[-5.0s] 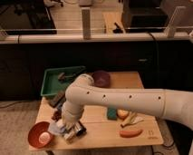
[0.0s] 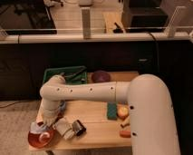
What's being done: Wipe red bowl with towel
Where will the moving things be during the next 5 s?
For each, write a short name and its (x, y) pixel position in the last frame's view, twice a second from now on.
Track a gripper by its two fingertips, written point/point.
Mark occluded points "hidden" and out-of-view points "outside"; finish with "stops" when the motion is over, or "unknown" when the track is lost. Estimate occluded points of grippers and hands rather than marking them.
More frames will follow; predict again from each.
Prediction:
light blue towel: (39, 128) (38, 128) (37, 136) (37, 135) (35, 137) (35, 140) (39, 140) (40, 140) (39, 138) (37, 136) (36, 140)
robot's right gripper: (45, 124)/(44, 123) (43, 125)/(42, 124) (38, 132)/(36, 131) (39, 132)/(38, 131) (34, 134)/(33, 133) (33, 139)/(32, 139) (40, 139)/(39, 138) (45, 135)/(43, 134) (42, 132)/(41, 132) (37, 134)/(35, 133) (34, 138)/(33, 138)

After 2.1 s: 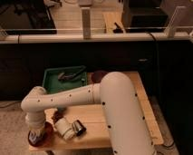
light blue towel: (35, 138) (36, 140) (40, 140) (40, 139) (39, 137) (37, 137) (37, 140) (40, 140) (41, 139) (38, 138) (38, 139)
robot's right gripper: (33, 136)/(32, 135) (34, 139)/(32, 139) (41, 139)/(40, 138) (44, 134)/(43, 133) (41, 132)/(40, 132) (36, 134)/(35, 134) (35, 138)/(33, 138) (42, 137)/(41, 137) (43, 135)/(42, 135) (39, 134)/(37, 134) (34, 137)/(32, 137)

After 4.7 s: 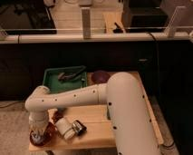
light blue towel: (37, 138) (39, 139) (41, 140) (43, 141) (42, 139) (39, 137) (37, 138) (39, 139) (42, 138) (43, 136) (43, 136)
robot's right gripper: (37, 135)/(35, 134) (33, 138)/(32, 138) (38, 141)/(36, 141) (47, 139)/(45, 138) (44, 135)/(43, 135) (40, 132)/(39, 132) (32, 136)/(31, 136) (37, 139)/(36, 139) (42, 134)/(41, 134) (44, 132)/(42, 132) (44, 132)/(42, 132)

